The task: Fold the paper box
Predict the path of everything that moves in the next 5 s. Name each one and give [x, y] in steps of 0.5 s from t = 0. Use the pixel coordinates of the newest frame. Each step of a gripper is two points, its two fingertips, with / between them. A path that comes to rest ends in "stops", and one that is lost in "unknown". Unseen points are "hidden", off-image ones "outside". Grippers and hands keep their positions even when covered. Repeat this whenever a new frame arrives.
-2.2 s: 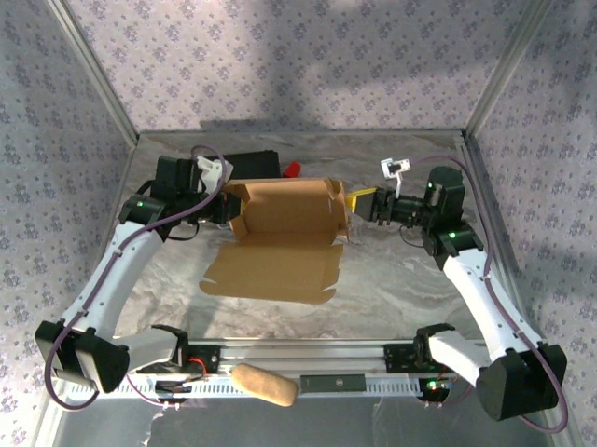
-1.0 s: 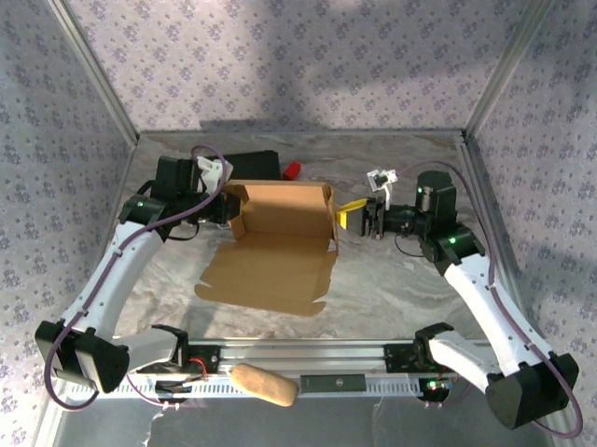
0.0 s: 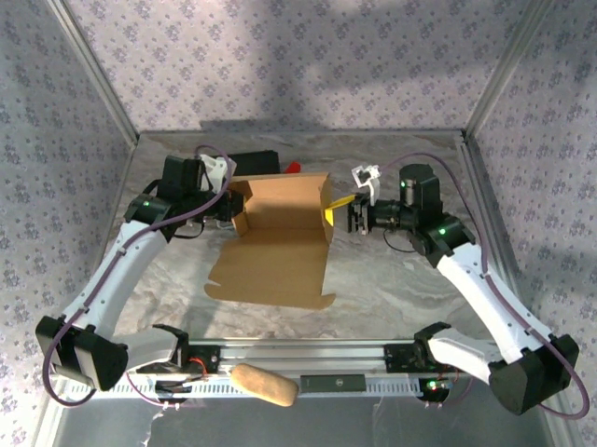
brown cardboard box: [276, 242] [281, 237] [283, 231] [285, 222] [284, 221] [284, 221] [286, 224] [285, 224] [281, 222] [284, 227] [284, 227]
robot's left gripper: [243, 202]/[244, 202] [242, 201]/[243, 201] [233, 202]/[234, 202] [230, 198]/[231, 198] [228, 197]/[230, 197] [227, 195]/[228, 195] [227, 198]/[228, 198] [226, 198]/[228, 198] [222, 194]/[224, 194] [233, 194]/[234, 194] [236, 195]/[237, 195]
robot's right gripper: [324, 214]/[329, 209] [323, 209]/[331, 204] [345, 216]/[355, 214] [340, 231]/[349, 232] [339, 218]/[349, 219] [336, 219]/[340, 220] [341, 220]/[341, 221] [338, 225]/[339, 226] [377, 181]/[383, 186] [351, 180]/[355, 179] [334, 190]/[337, 187]

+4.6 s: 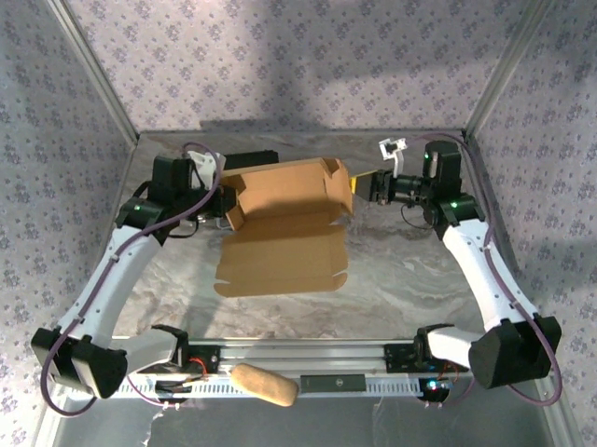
brown cardboard box: [285, 228] [284, 227] [283, 226] [283, 225] [283, 222] [284, 220] [286, 221] [287, 222] [290, 222] [292, 222] [298, 219]
robot's right gripper: [347, 183]/[351, 181] [329, 190]/[333, 186] [314, 191]/[322, 186] [311, 186]/[320, 180] [310, 182]/[315, 179] [313, 179]/[313, 179] [310, 181]/[314, 179] [314, 182]/[319, 179] [315, 185]/[321, 182] [320, 182]/[322, 182] [326, 178]/[328, 177]

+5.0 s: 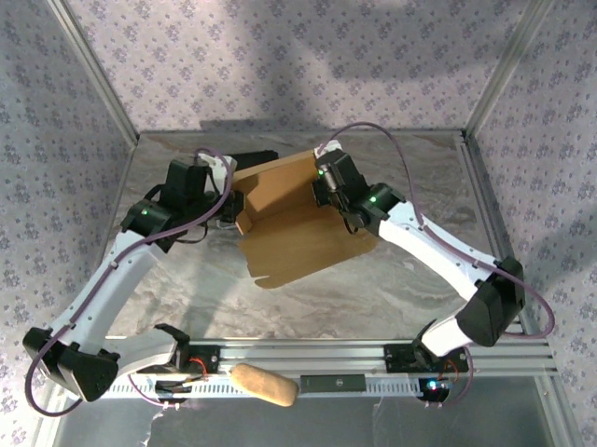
brown cardboard box: [298, 219] [297, 218] [297, 218] [298, 217] [298, 219] [296, 221] [292, 213] [288, 214] [284, 215] [279, 215] [284, 220]
robot's left gripper: [241, 198]/[242, 199] [239, 196]/[240, 196] [239, 196]/[240, 196] [239, 195]/[240, 195] [240, 194]/[242, 194] [245, 193]/[248, 194] [234, 192]/[250, 195] [237, 190]/[248, 192] [238, 188]/[248, 191] [237, 186]/[250, 191] [240, 186]/[255, 192]
robot's right gripper: [326, 178]/[328, 177] [324, 176]/[334, 173] [327, 175]/[338, 172] [325, 176]/[330, 175] [328, 175]/[330, 175] [335, 188]/[337, 188] [342, 189]/[344, 189] [339, 191]/[340, 191] [335, 191]/[336, 191] [331, 194]/[332, 194] [329, 196]/[331, 196]

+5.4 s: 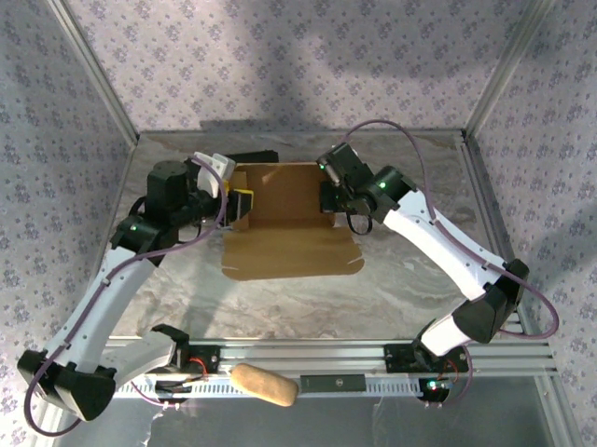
robot's left gripper: [237, 186]/[252, 194] [241, 192]/[254, 201] [239, 193]/[251, 202] [232, 197]/[246, 209] [230, 200]/[242, 208] [230, 196]/[244, 205] [222, 187]/[233, 194] [225, 188]/[231, 191] [233, 192]/[239, 196] [236, 192]/[245, 197] [237, 191]/[246, 196]

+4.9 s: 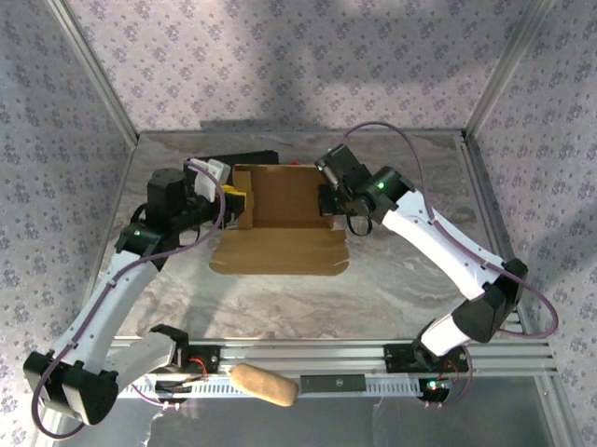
robot's left gripper: [236, 191]/[246, 196] [243, 196]/[243, 196] [243, 195]/[252, 199] [243, 196]/[255, 201] [241, 194]/[256, 200] [241, 195]/[251, 199] [241, 198]/[260, 208] [240, 197]/[257, 210] [227, 189]/[238, 197] [224, 191]/[233, 196] [236, 194]/[244, 199]

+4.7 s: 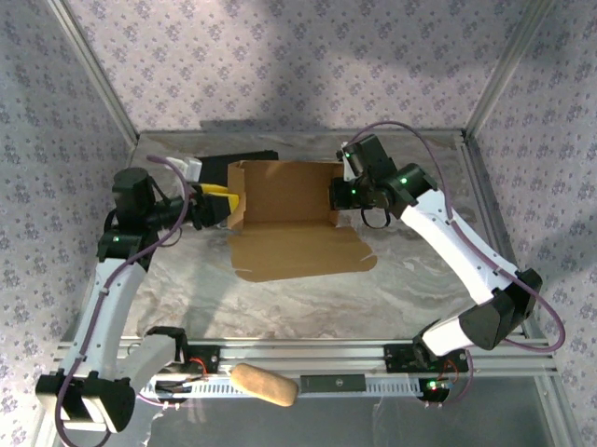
brown cardboard box: [294, 223] [292, 224] [291, 225] [283, 228] [275, 231] [270, 233] stops
robot's left gripper: [230, 192]/[238, 199] [238, 195]/[246, 200] [241, 200]/[248, 203] [238, 200]/[244, 203] [235, 199]/[240, 201] [235, 197]/[236, 197] [234, 193]/[235, 193] [229, 189]/[236, 190] [227, 190]/[235, 192] [219, 183]/[245, 188] [221, 181]/[249, 185]
robot's right gripper: [333, 197]/[334, 196] [333, 198]/[334, 197] [335, 199]/[336, 198] [331, 201]/[332, 201] [326, 205]/[327, 205] [323, 209]/[325, 208] [322, 212]/[323, 212] stops

